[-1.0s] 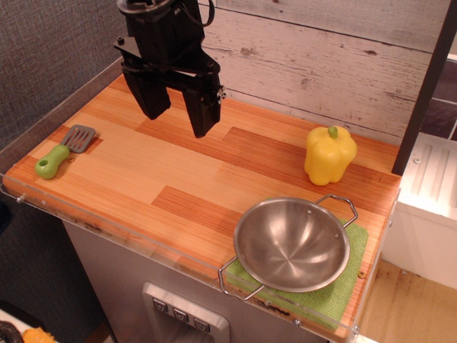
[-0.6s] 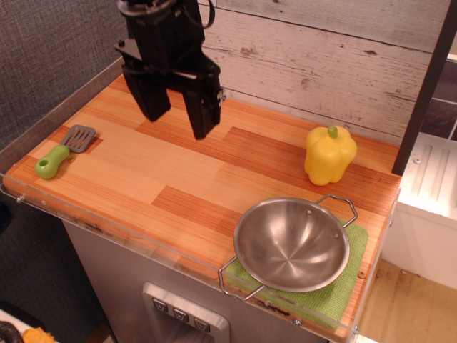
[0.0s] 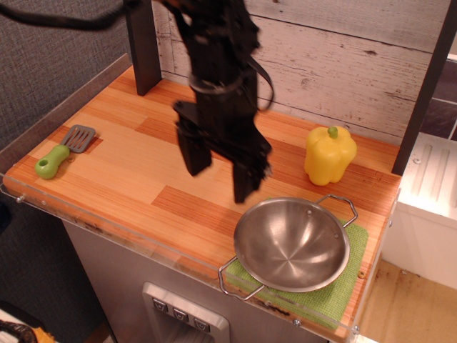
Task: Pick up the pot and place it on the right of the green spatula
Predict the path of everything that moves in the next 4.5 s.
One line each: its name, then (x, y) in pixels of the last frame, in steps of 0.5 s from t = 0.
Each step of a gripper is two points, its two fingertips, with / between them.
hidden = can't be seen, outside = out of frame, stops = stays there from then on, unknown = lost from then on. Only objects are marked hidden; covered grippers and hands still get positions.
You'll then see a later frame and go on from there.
steel pot with two handles: (291, 244) (292, 246) (289, 240) (299, 244) (299, 231) (254, 203) (208, 175) (170, 153) (164, 155) (163, 154)
black robot gripper: (198, 172)/(241, 200) (216, 202)/(256, 230) (234, 220)/(254, 235) (249, 217)/(259, 226) (254, 194)/(263, 203) (209, 173)/(218, 181) (164, 152)/(173, 158) (127, 134)/(137, 139) (119, 129)/(138, 135) (102, 106)/(140, 120)

